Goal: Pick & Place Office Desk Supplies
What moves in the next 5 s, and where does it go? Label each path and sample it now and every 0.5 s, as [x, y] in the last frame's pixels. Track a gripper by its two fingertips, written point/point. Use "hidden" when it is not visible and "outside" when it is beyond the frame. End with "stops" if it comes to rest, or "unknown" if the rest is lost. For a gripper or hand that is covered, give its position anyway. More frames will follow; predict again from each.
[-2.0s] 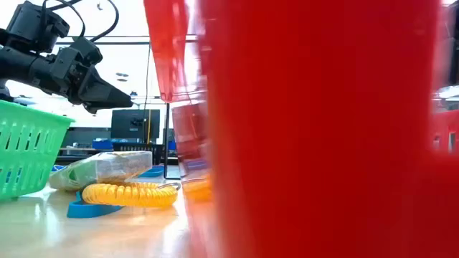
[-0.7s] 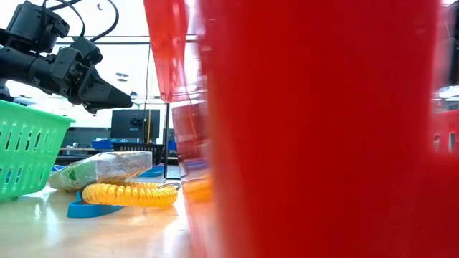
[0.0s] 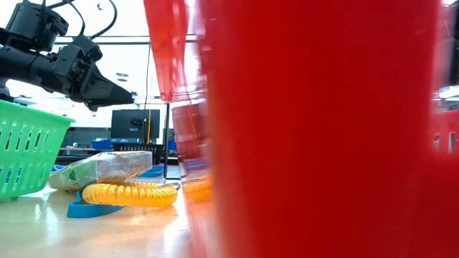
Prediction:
robot's left gripper: [133, 101]/[132, 96] [134, 96]/[135, 95] [134, 97]/[136, 93] [136, 93]/[137, 87] [139, 76]/[139, 69] [142, 73]/[134, 66] [144, 73]/[136, 66] [143, 74]/[135, 68] stops
robot's right gripper: [388, 66]/[371, 71] [388, 66]/[371, 71] outside/[370, 12] [379, 13]/[365, 27] [367, 52]/[355, 63] [351, 86]/[336, 93] [449, 123]/[431, 128] outside/[431, 157] outside/[444, 182] outside/[446, 166] outside/[450, 187]

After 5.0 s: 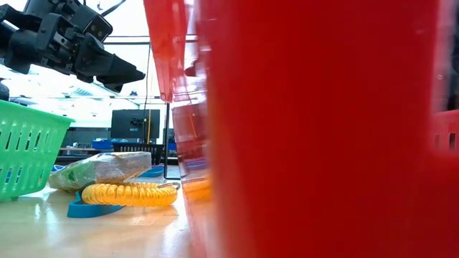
robot's left gripper: [143, 76]/[135, 70] [144, 77]/[137, 71] [144, 77]/[137, 71] [144, 78]/[137, 71] [144, 78]/[137, 71] [144, 78]/[137, 71] [144, 78]/[137, 71] [144, 78]/[137, 71] [142, 80]/[134, 74] [141, 75]/[132, 69] [132, 96]/[122, 89]
robot's right gripper: outside/[450, 187] [457, 197]/[446, 193] outside [447, 188]/[446, 188] [435, 140]/[435, 140] [420, 35]/[420, 35] [433, 47]/[433, 47] [432, 47]/[383, 73] outside outside outside

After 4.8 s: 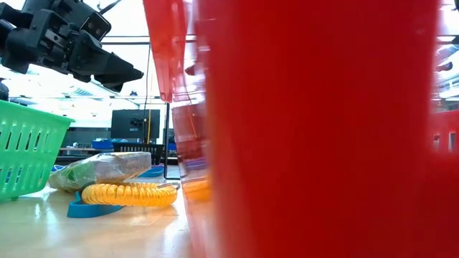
blue coil keychain: [67, 171] [67, 171] [67, 171] [67, 171] [69, 171] [70, 171] [92, 144] [93, 126] [88, 114] hidden hidden
robot's left gripper: [141, 76]/[132, 69] [112, 119]/[103, 111] [93, 141]/[86, 138] [82, 174]/[74, 176] [83, 175]/[78, 176] [84, 169]/[83, 169] [101, 135]/[100, 135] [96, 119]/[95, 119] [86, 114]/[85, 114] [136, 25]/[136, 24] outside
robot's right gripper: outside outside/[370, 18] [393, 8]/[370, 25] [393, 9]/[369, 26] [393, 9]/[369, 26] [393, 9]/[369, 26] [389, 11]/[367, 27] [389, 11]/[367, 28] [389, 11]/[367, 28] [390, 5]/[368, 23] outside

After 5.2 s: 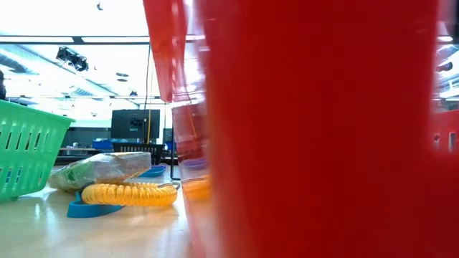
robot's left gripper: outside outside [277, 5]/[277, 4] outside outside outside [219, 8]/[212, 1] [201, 26]/[194, 20] [191, 21]/[181, 13] outside [143, 4]/outside
robot's right gripper: outside outside/[295, 2] outside/[289, 6] outside/[286, 4] outside outside outside outside outside outside outside

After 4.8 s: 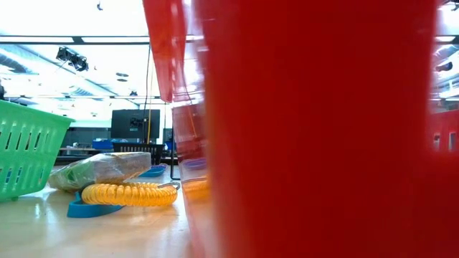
purple coil keychain: [153, 168] [153, 168] [153, 168] [153, 168] [153, 168] [153, 168] [155, 168] [154, 167] [139, 159] [124, 113] [126, 27]
robot's left gripper: outside [130, 77]/[126, 71] [130, 143]/[130, 141] [147, 163]/[147, 165] [154, 163]/[151, 168] [151, 165]/[147, 171] [149, 167]/[147, 170] [145, 172]/[145, 172] [118, 169]/[117, 169] [113, 112]/[113, 112] [116, 14]/[115, 13]

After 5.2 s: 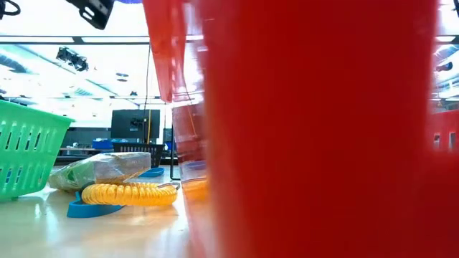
purple coil keychain: [135, 0] hidden hidden hidden hidden hidden hidden hidden [443, 100] hidden hidden
robot's left gripper: outside outside outside outside outside outside outside [176, 17]/[167, 10] [176, 17]/[167, 10] [178, 12]/[169, 5] [179, 9]/[170, 2]
robot's right gripper: outside outside outside outside outside outside outside outside [428, 8]/[363, 49] outside [409, 5]/[380, 25]

